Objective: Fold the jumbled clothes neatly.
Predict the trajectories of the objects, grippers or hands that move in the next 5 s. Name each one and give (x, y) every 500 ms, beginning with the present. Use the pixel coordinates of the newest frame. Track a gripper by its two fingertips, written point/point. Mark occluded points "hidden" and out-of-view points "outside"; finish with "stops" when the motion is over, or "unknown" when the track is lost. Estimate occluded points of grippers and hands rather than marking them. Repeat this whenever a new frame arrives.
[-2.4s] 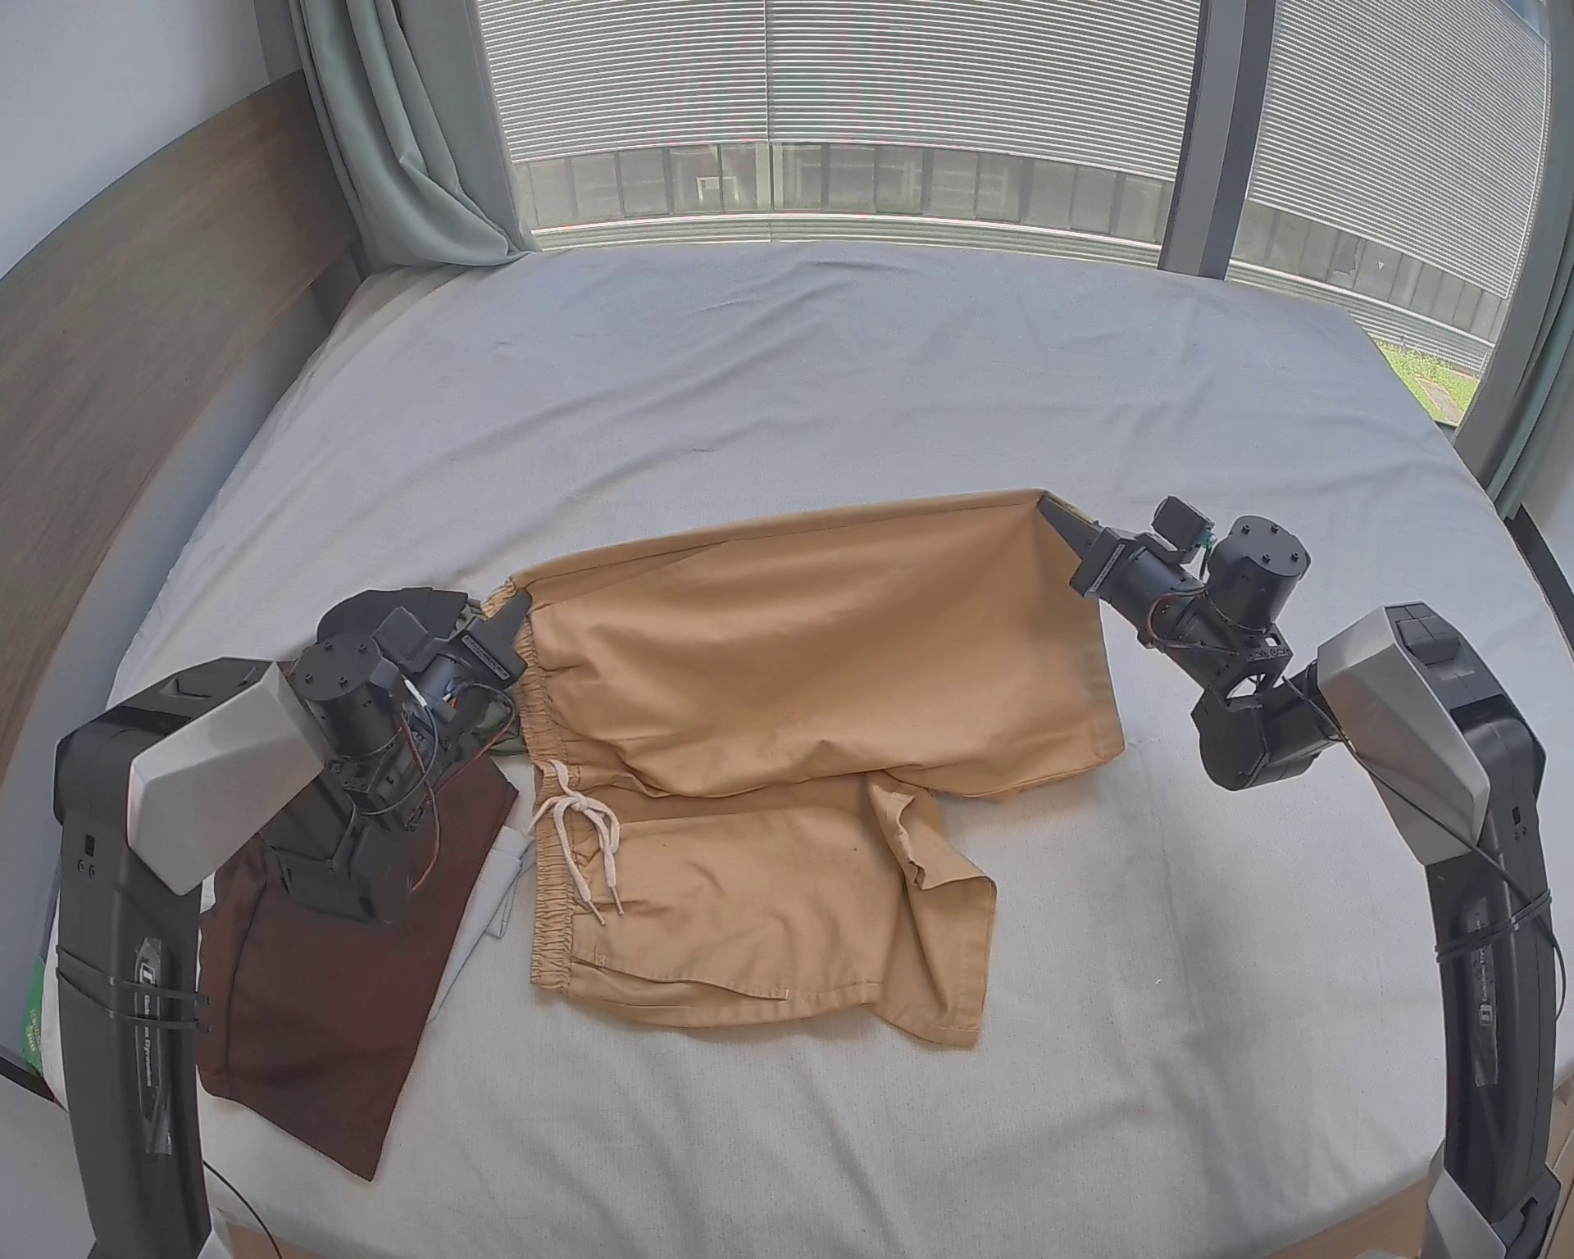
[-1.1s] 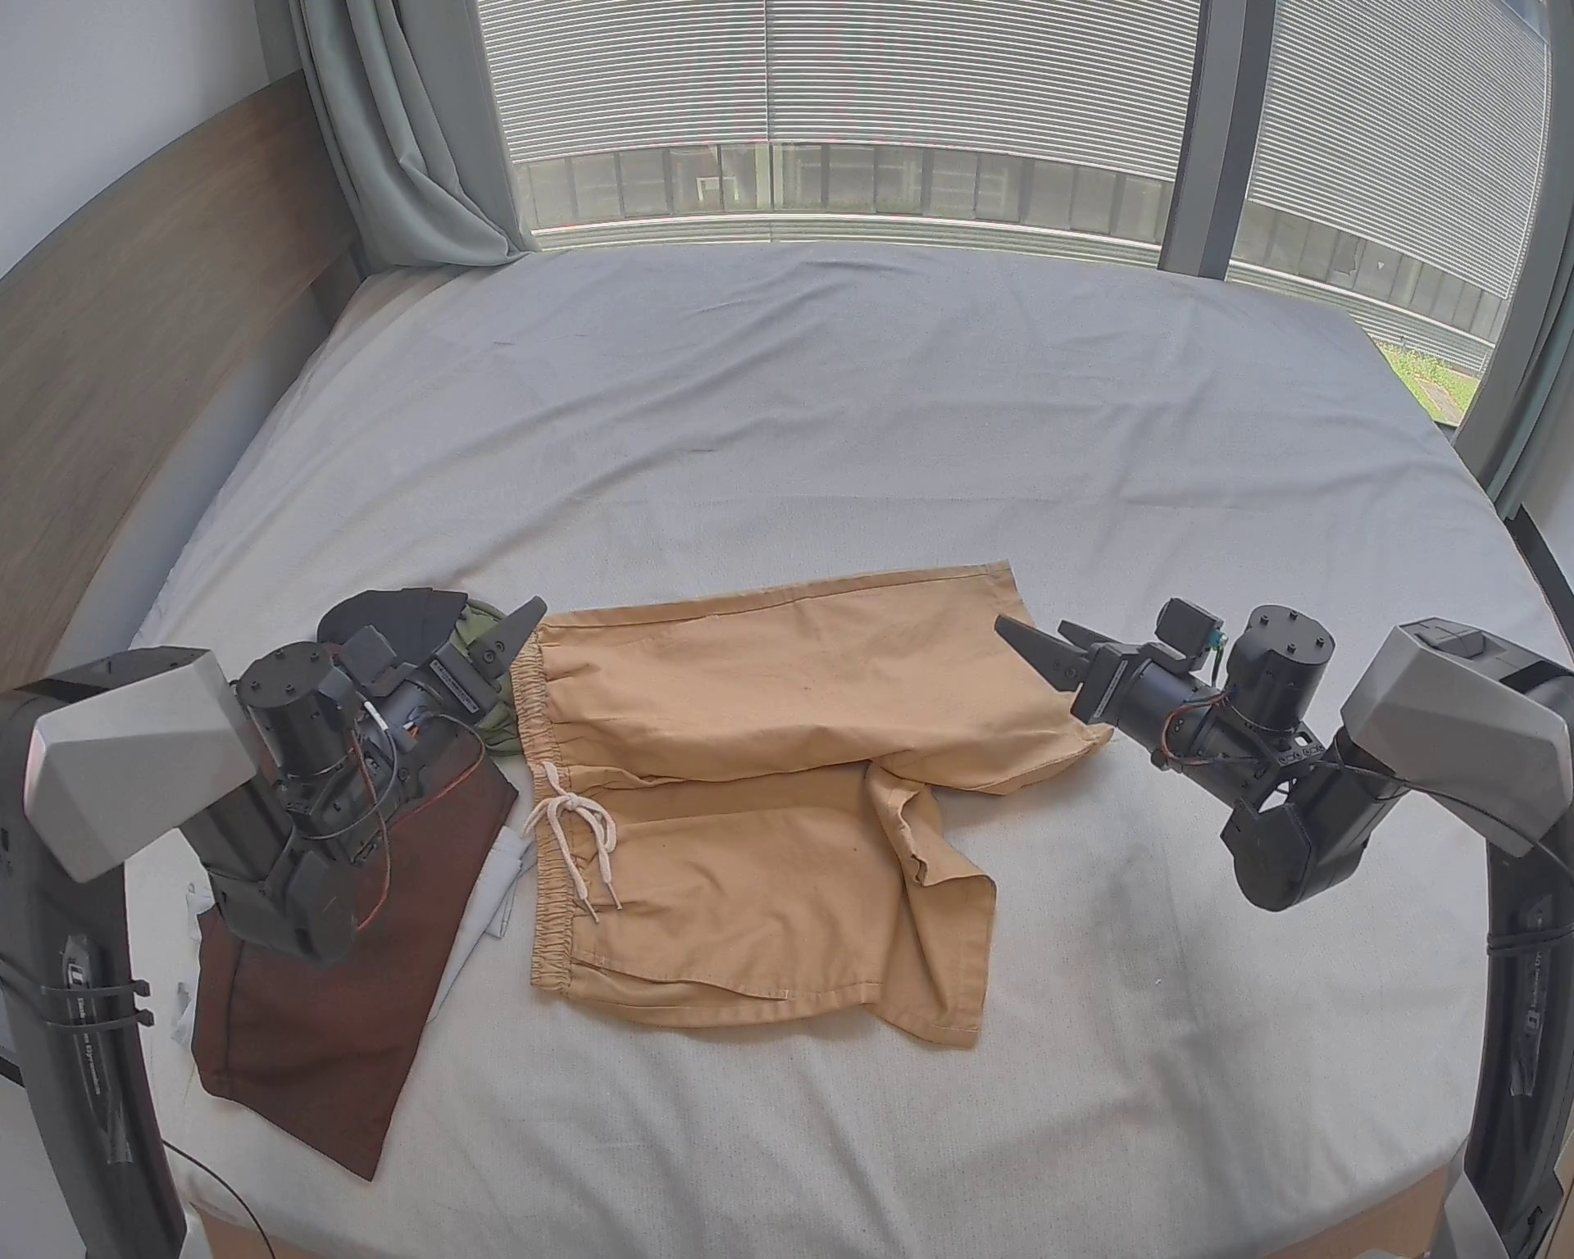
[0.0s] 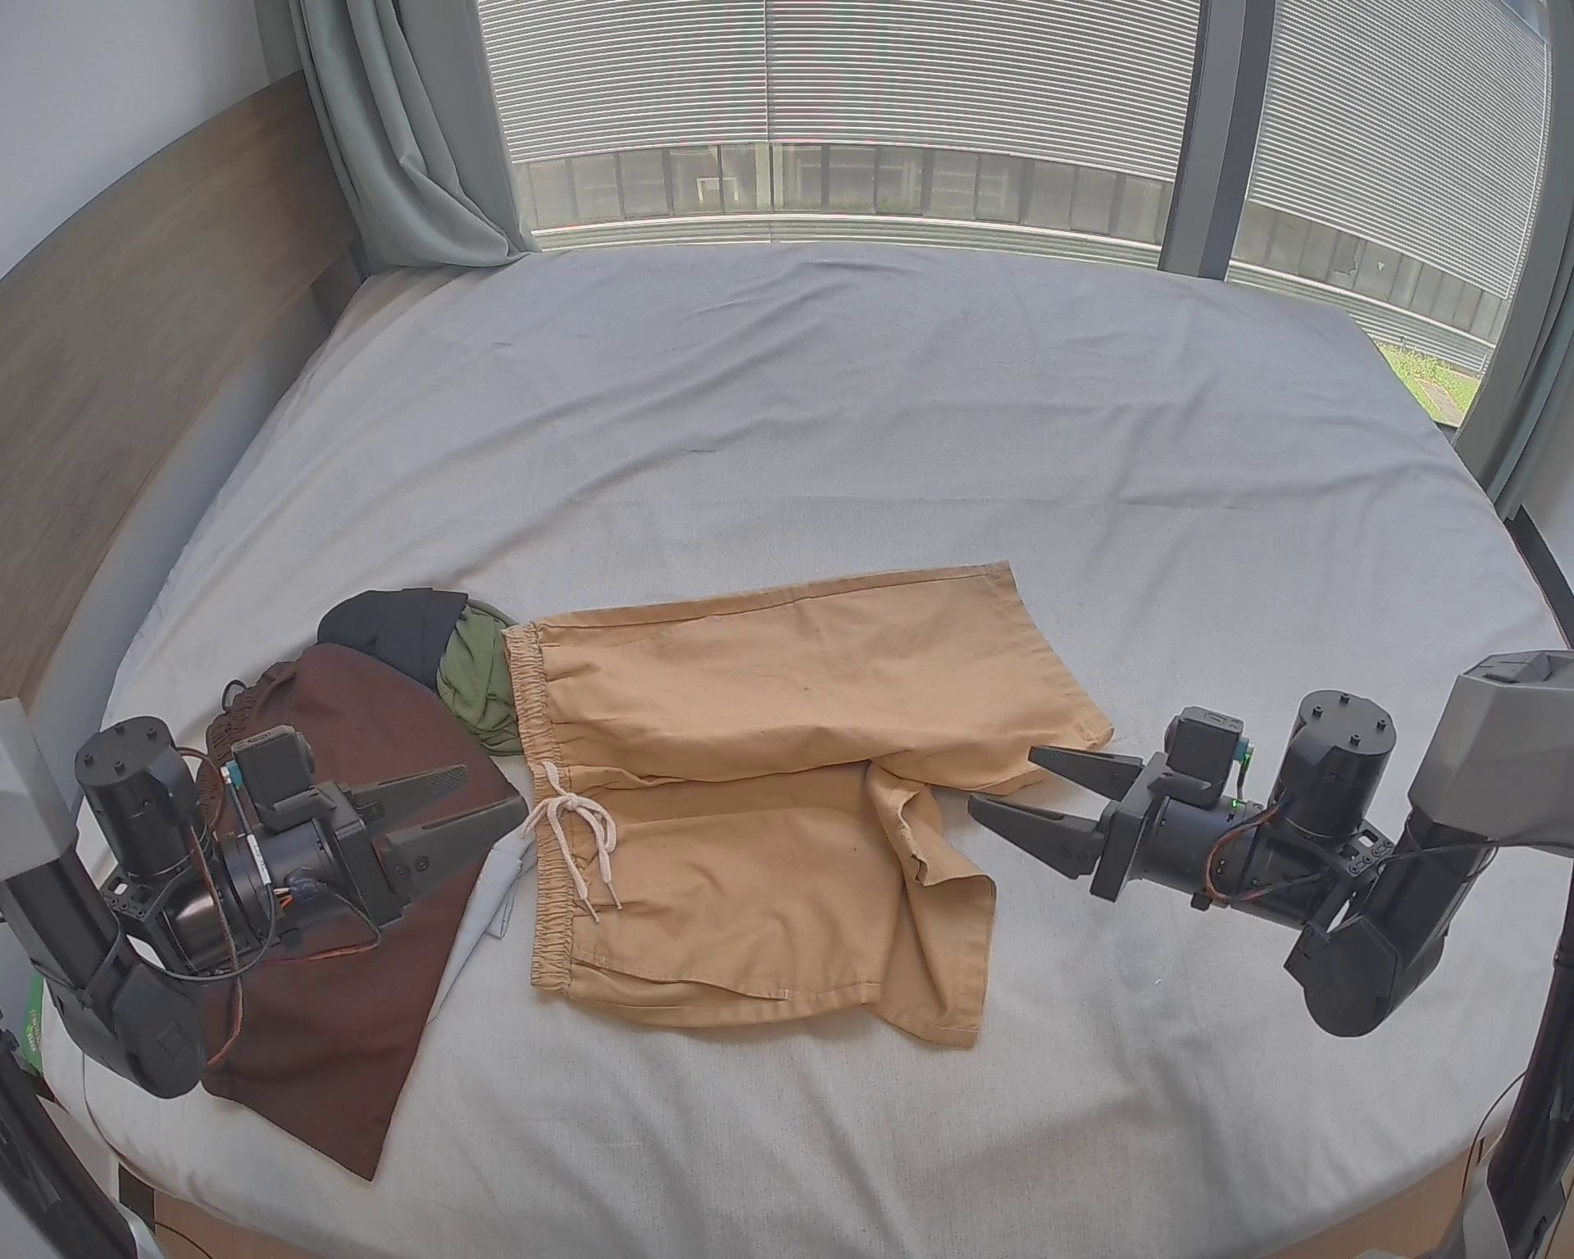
robot's right gripper: (974, 798)/(1033, 749) (927, 856)/(991, 795) (900, 875)/(963, 815) (890, 870)/(946, 818) (952, 841)/(955, 839) (1027, 796)/(1031, 794) (1081, 761)/(1084, 759) (1084, 746)/(1088, 745) (1058, 764)/(1110, 741) (1045, 861)/(1110, 826) (1021, 944)/(1084, 901)

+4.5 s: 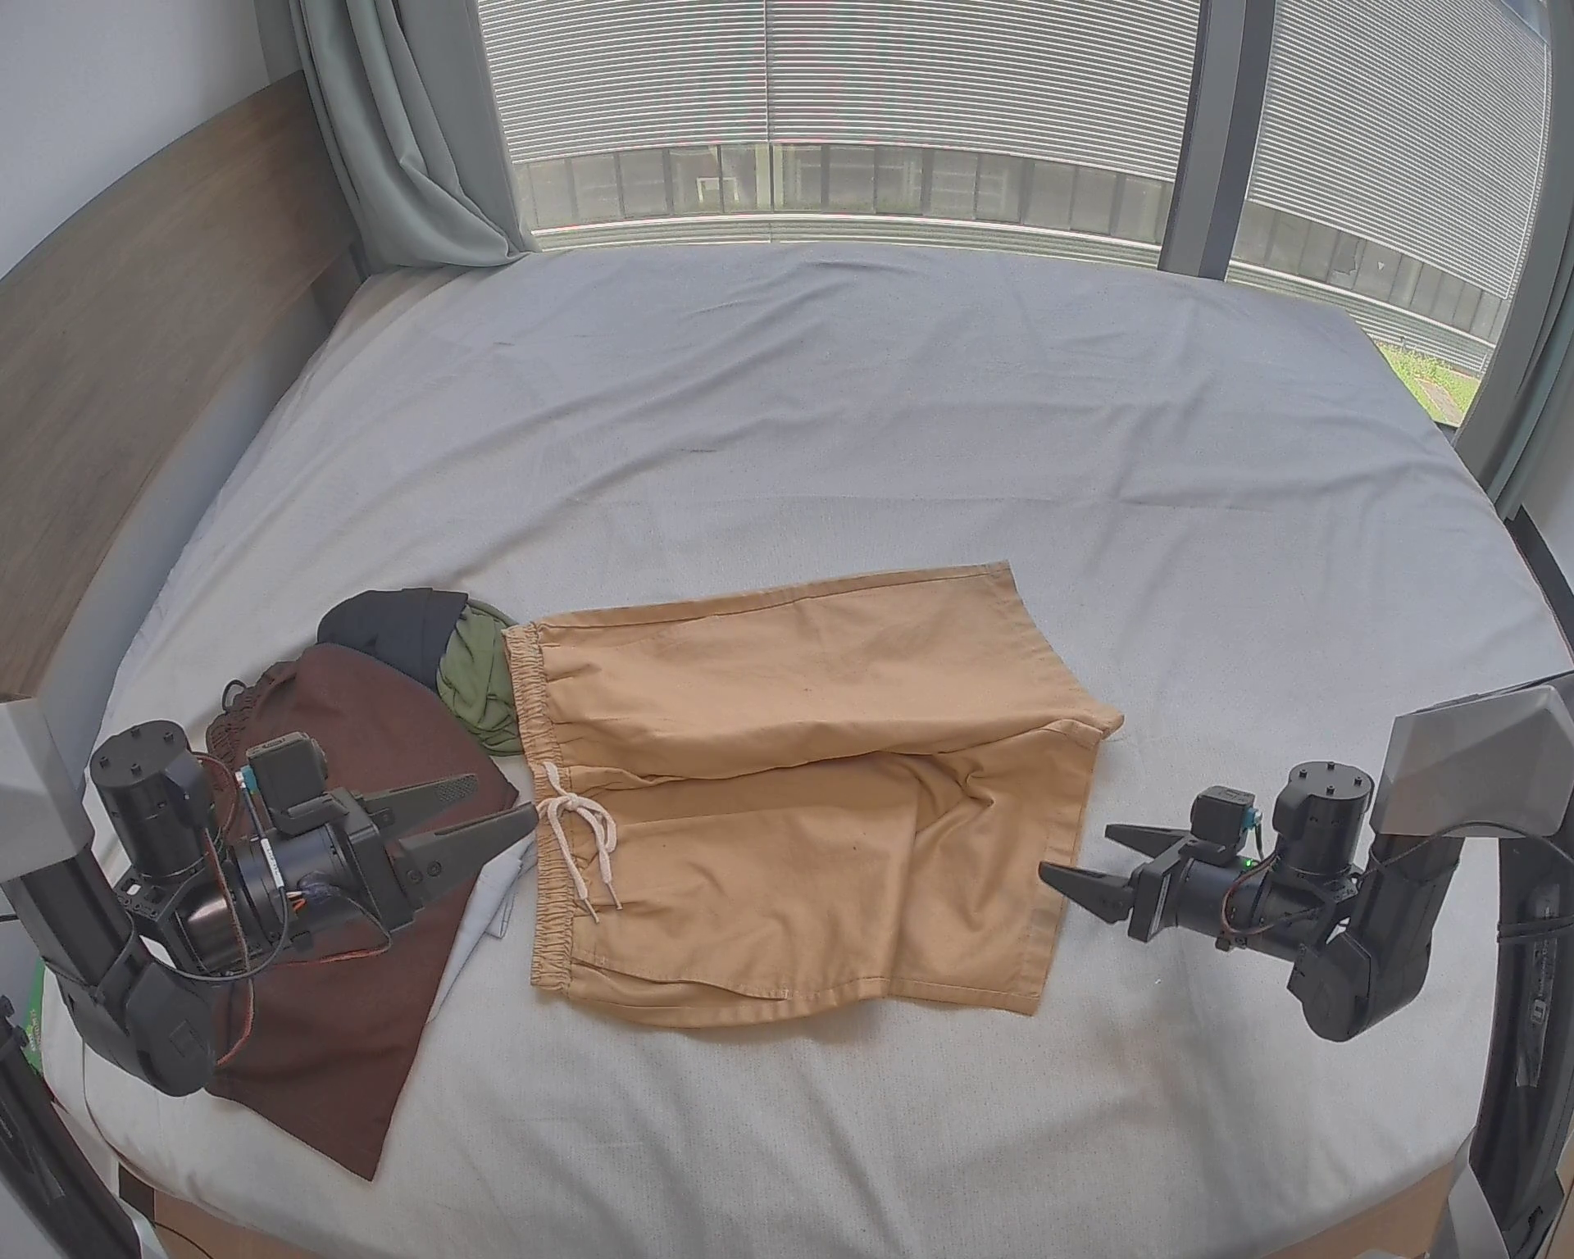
robot's left gripper: (475, 784)/(532, 817) (472, 785)/(528, 817) (472, 786)/(528, 818) (473, 789)/(530, 825) (475, 795)/(534, 833) (476, 799)/(535, 836) (481, 812)/(540, 848) (479, 854)/(539, 893) (485, 907)/(542, 939) (500, 948)/(557, 972) (516, 965)/(576, 983)
robot's right gripper: (1045, 861)/(1110, 826) (1021, 944)/(1084, 901) (1009, 983)/(1071, 945) (1000, 991)/(1062, 957) (971, 992)/(1032, 966) (1001, 984)/(1004, 982) (1061, 977)/(1065, 976) (1101, 970)/(1105, 969) stops

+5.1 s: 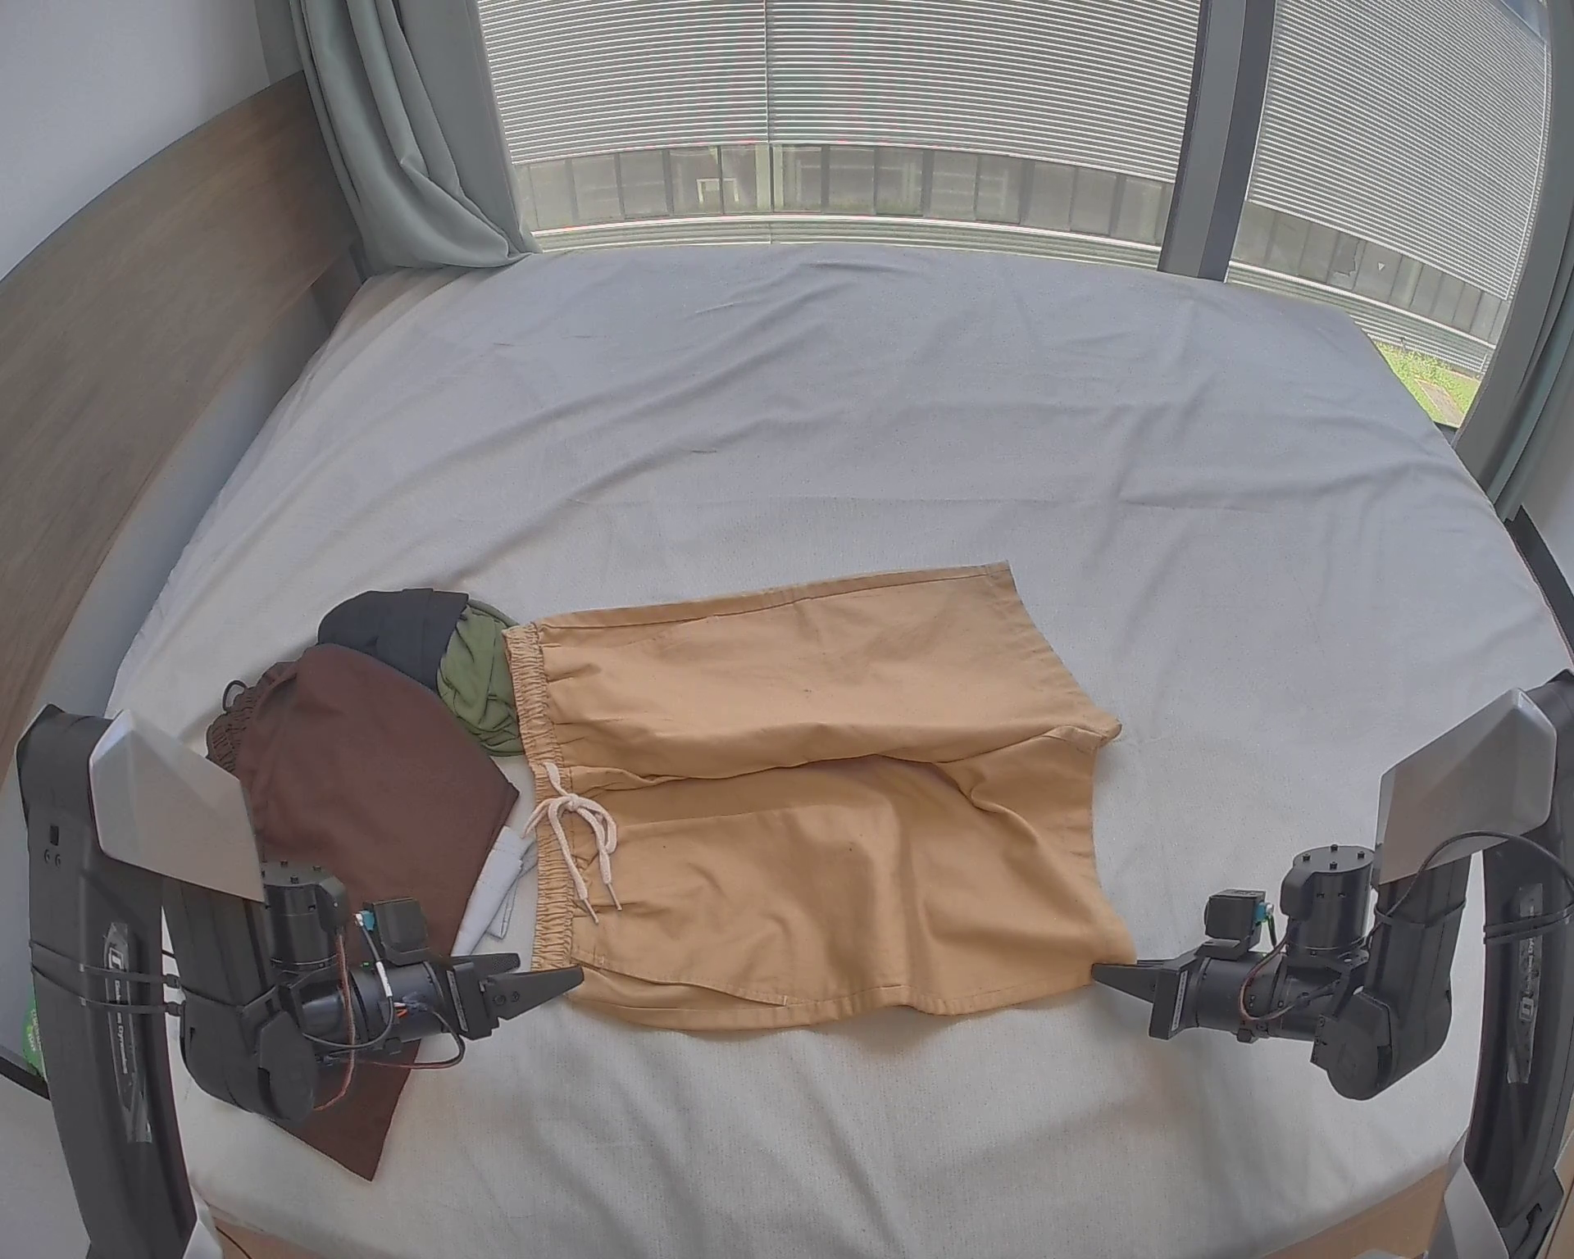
tan drawstring shorts: (812, 802) (812, 802) (812, 802) (817, 816) (823, 833) (828, 848) (826, 858) (827, 856) (828, 855) (829, 853) (826, 830)
robot's left gripper: (519, 963)/(580, 977) (548, 964)/(610, 971) (577, 963)/(582, 964) (557, 977)/(562, 977) (546, 1003)/(551, 1004) (533, 1025)/(538, 1027) (518, 1050)/(523, 1052) (513, 1081)/(517, 1084) (515, 1056)/(520, 1059) (522, 992)/(527, 994) (525, 952)/(530, 953)
robot's right gripper: (1096, 967)/(1099, 966) (1098, 965)/(1101, 963) (1098, 968)/(1101, 967) (1123, 996)/(1127, 994) (1141, 1029)/(1145, 1026) (1147, 1048)/(1151, 1045) (1153, 1058)/(1157, 1055) (1163, 1076)/(1167, 1072) (1158, 1025)/(1162, 1021) (1152, 997)/(1155, 994) (1155, 974)/(1159, 971)

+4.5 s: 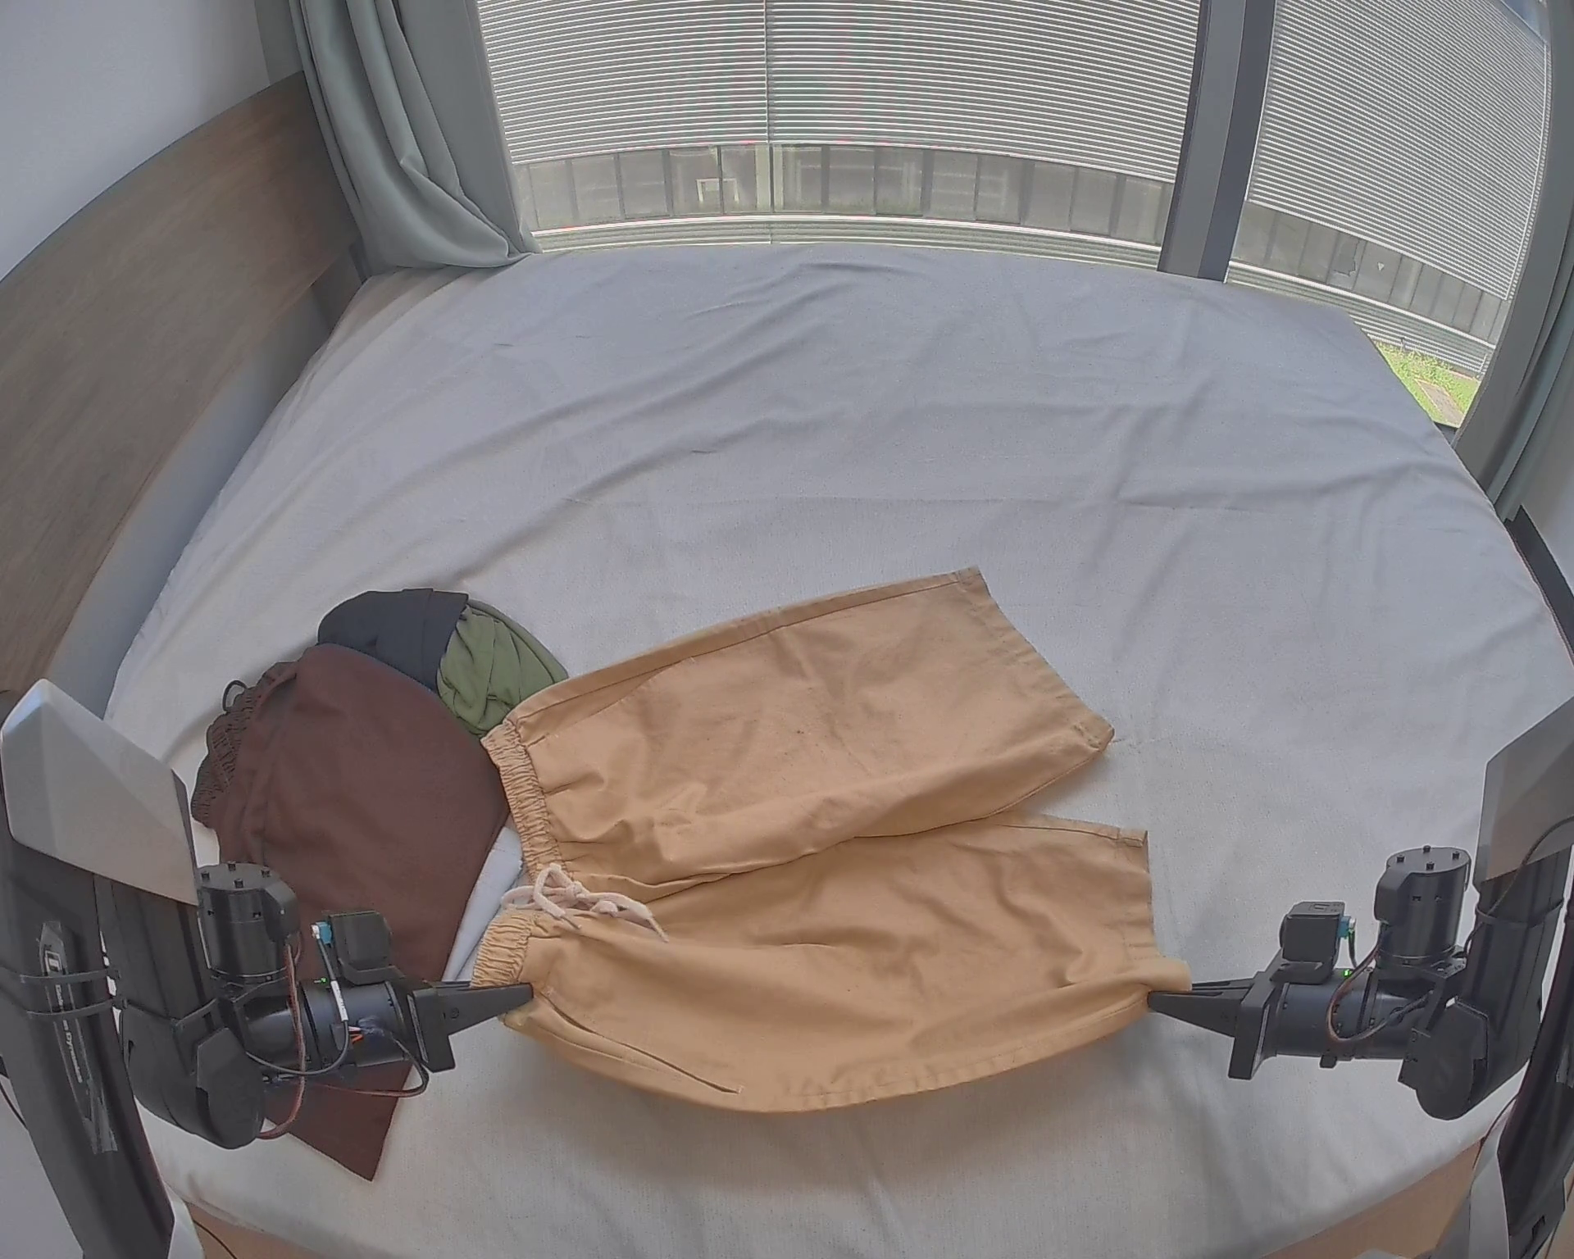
tan drawstring shorts: (829, 853) (826, 830) (824, 806) (822, 785) (826, 774) (830, 763) (833, 753) (832, 742) (831, 733) stops
robot's left gripper: (522, 992)/(527, 994) (525, 952)/(530, 953) (523, 892)/(527, 893) (520, 856)/(525, 856) (517, 843)/(521, 843) (510, 820)/(515, 820) (511, 798)/(516, 796) (508, 774)/(513, 772) (509, 757)/(514, 753) (516, 742)/(521, 739) (519, 745)/(534, 734)
robot's right gripper: (1152, 997)/(1155, 994) (1155, 974)/(1159, 971) (1168, 932)/(1171, 929) (1167, 830)/(1170, 828) (1162, 782)/(1164, 780) (1149, 727)/(1152, 725) (1130, 649)/(1133, 648) (1099, 563)/(1102, 563) (1071, 550)/(1074, 550) (1048, 540)/(1052, 540) (1033, 552)/(1039, 553)

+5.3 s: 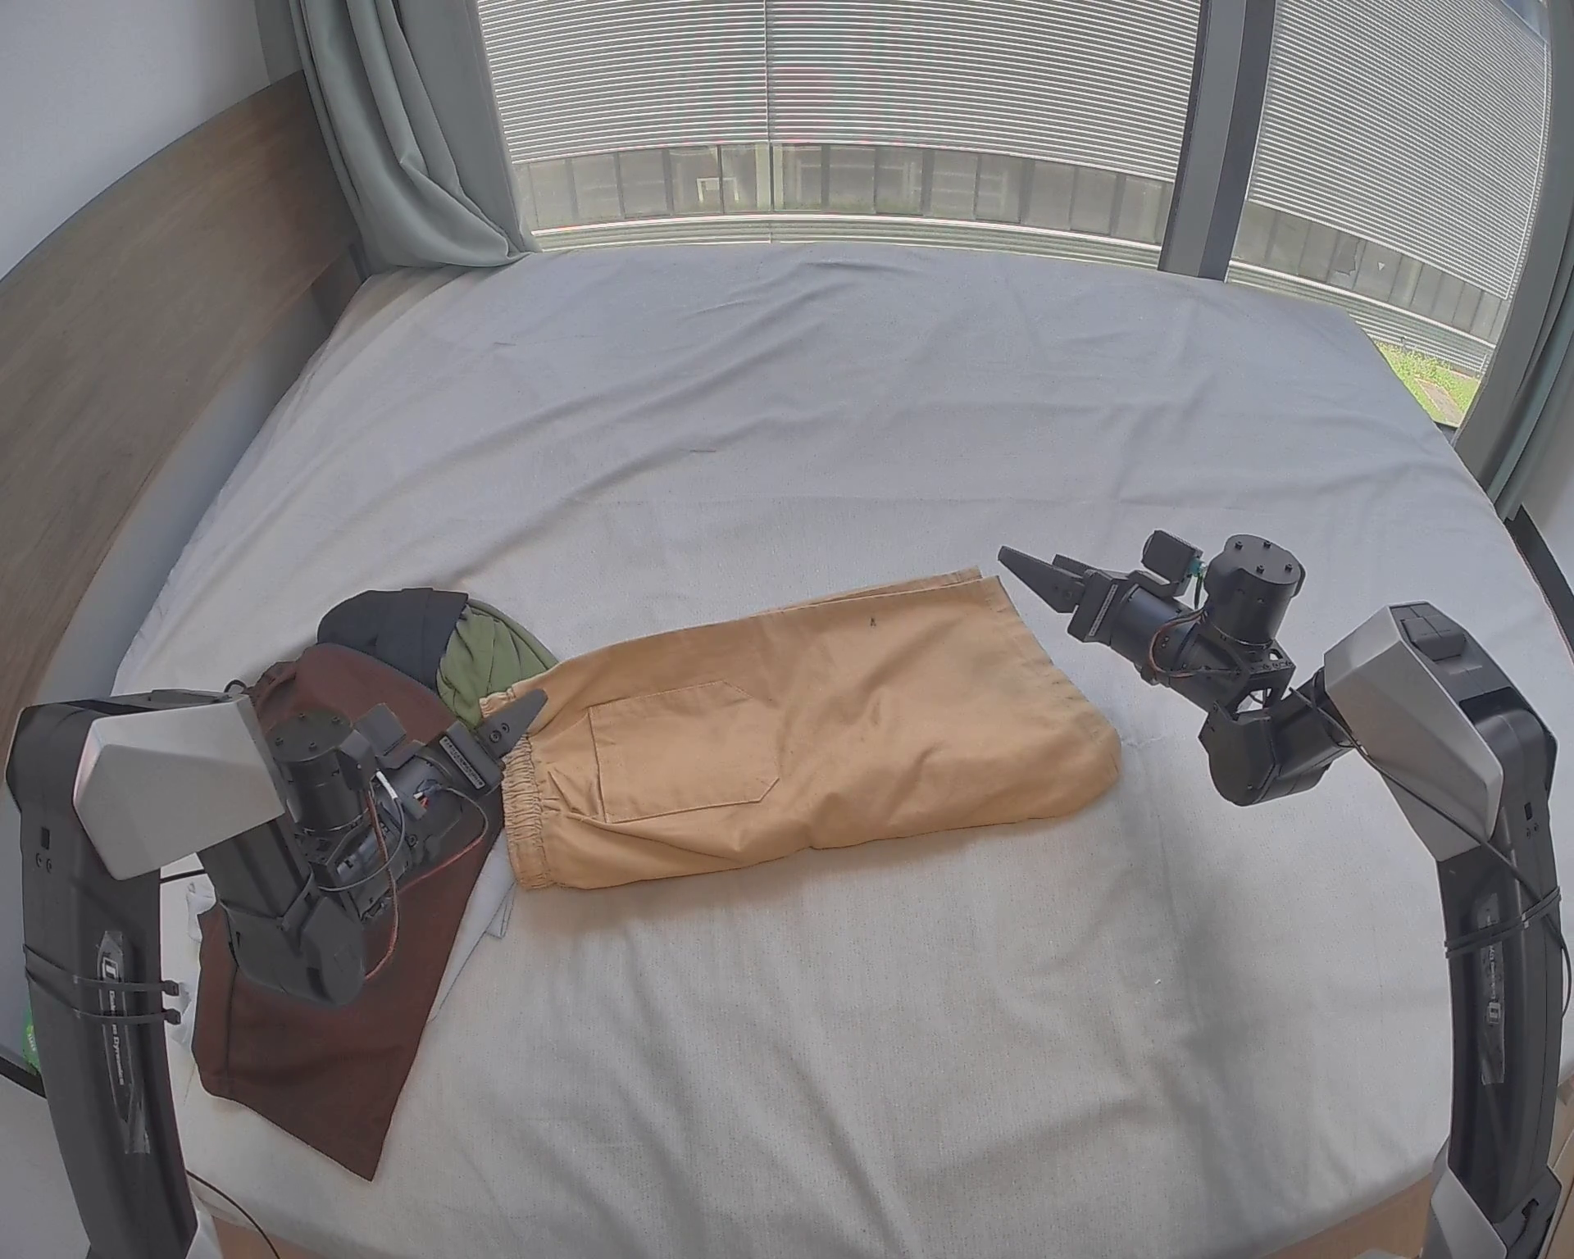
robot's left gripper: (484, 745)/(542, 699) (483, 737)/(543, 690) (491, 738)/(551, 693) (507, 741)/(568, 698) (515, 761)/(586, 743) (508, 765)/(584, 755) (508, 769)/(585, 763) stops
robot's right gripper: (1005, 552)/(1058, 559) (1005, 600)/(1059, 609) (1034, 662)/(1085, 668) (1040, 713)/(1089, 724) (1023, 744)/(1074, 754) (1005, 791)/(1057, 799) (987, 816)/(1041, 824) (960, 796)/(1016, 808) (918, 772)/(970, 794) (923, 776)/(959, 791) (942, 795)/(946, 796)

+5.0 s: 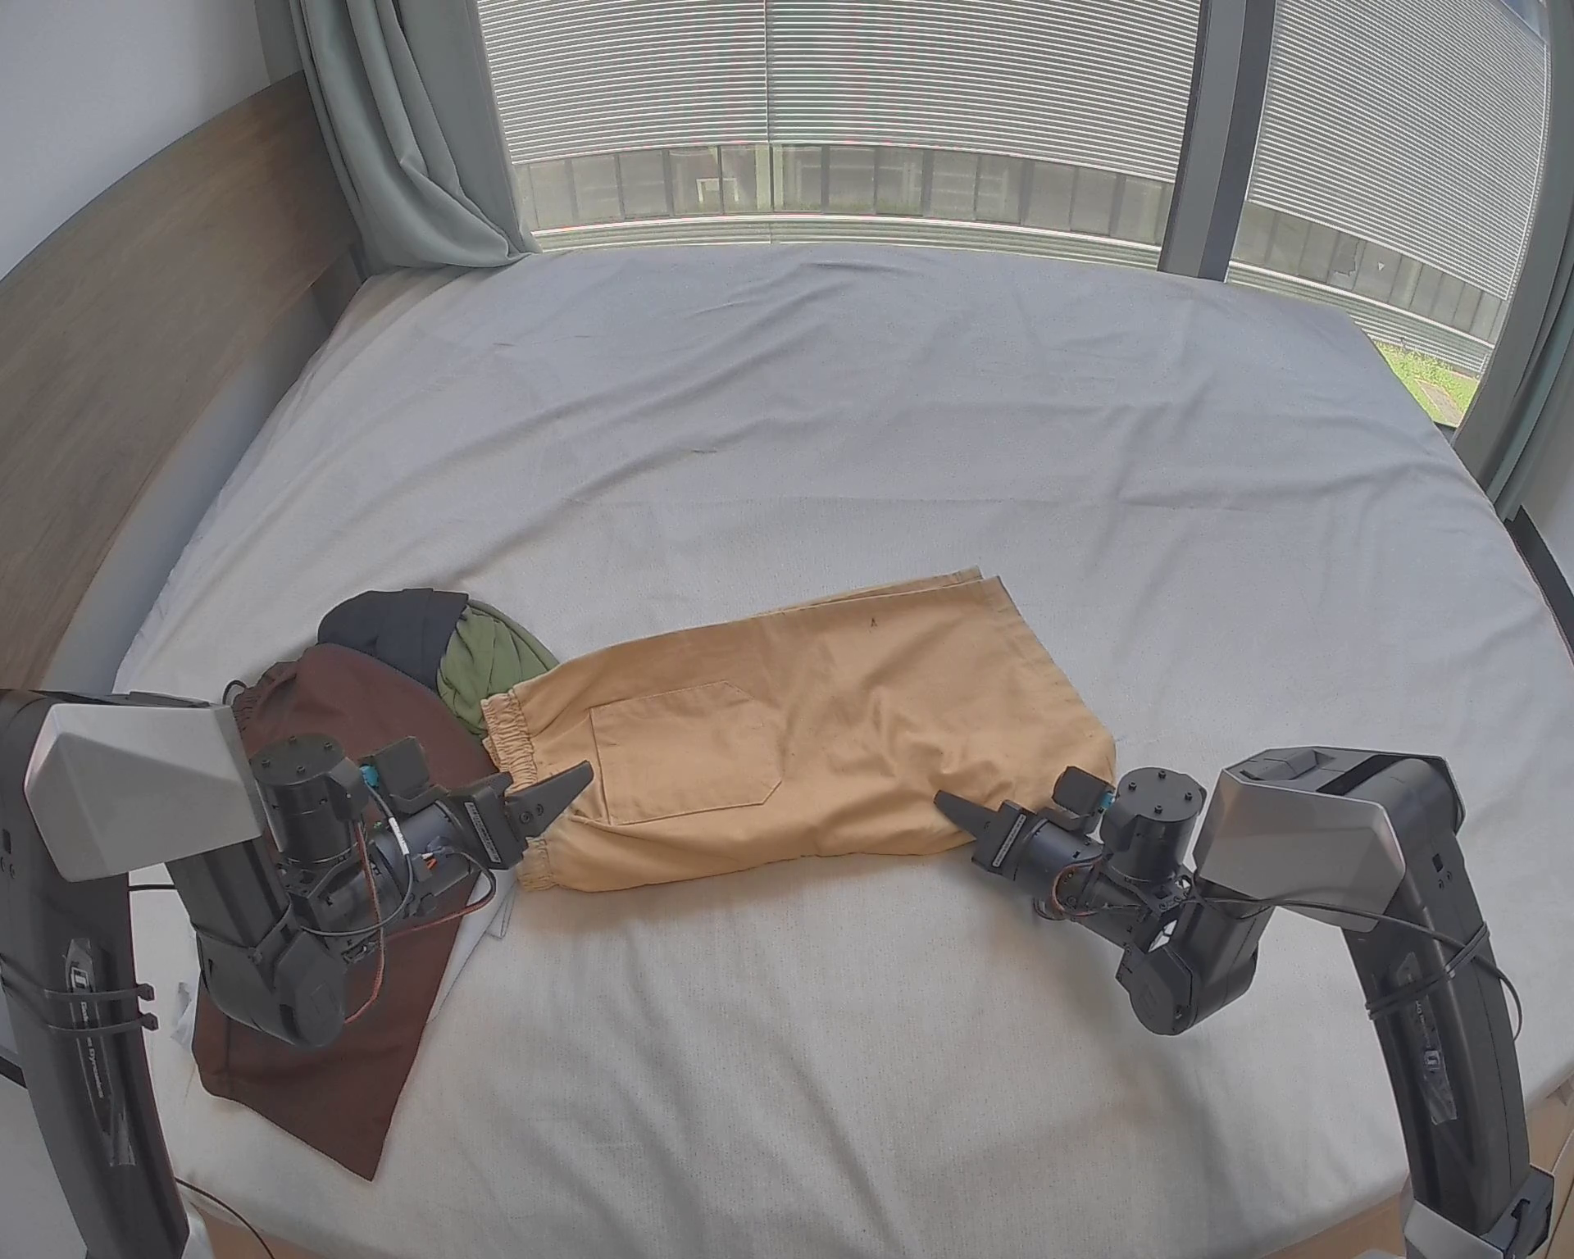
tan drawstring shorts: (809, 740) (826, 765) (855, 813) (896, 877) (907, 893) stops
robot's left gripper: (512, 780)/(589, 774) (514, 772)/(590, 766) (507, 773)/(578, 769) (511, 782)/(581, 779) (525, 787)/(597, 787) (528, 787)/(599, 788) (526, 782)/(597, 783) (528, 795)/(598, 801) (554, 876)/(620, 883) (571, 930)/(636, 935) (587, 905)/(652, 888)
robot's right gripper: (942, 795)/(946, 796) (960, 832)/(964, 832) (990, 889)/(995, 889) (1040, 976)/(1045, 975) (1051, 991)/(1061, 989) (1013, 1092)/(1089, 1053) (1017, 1101)/(1085, 1050) (1017, 1046)/(1084, 995) (1016, 999)/(1081, 964) (1017, 956)/(1080, 929) (1014, 959)/(1077, 932)

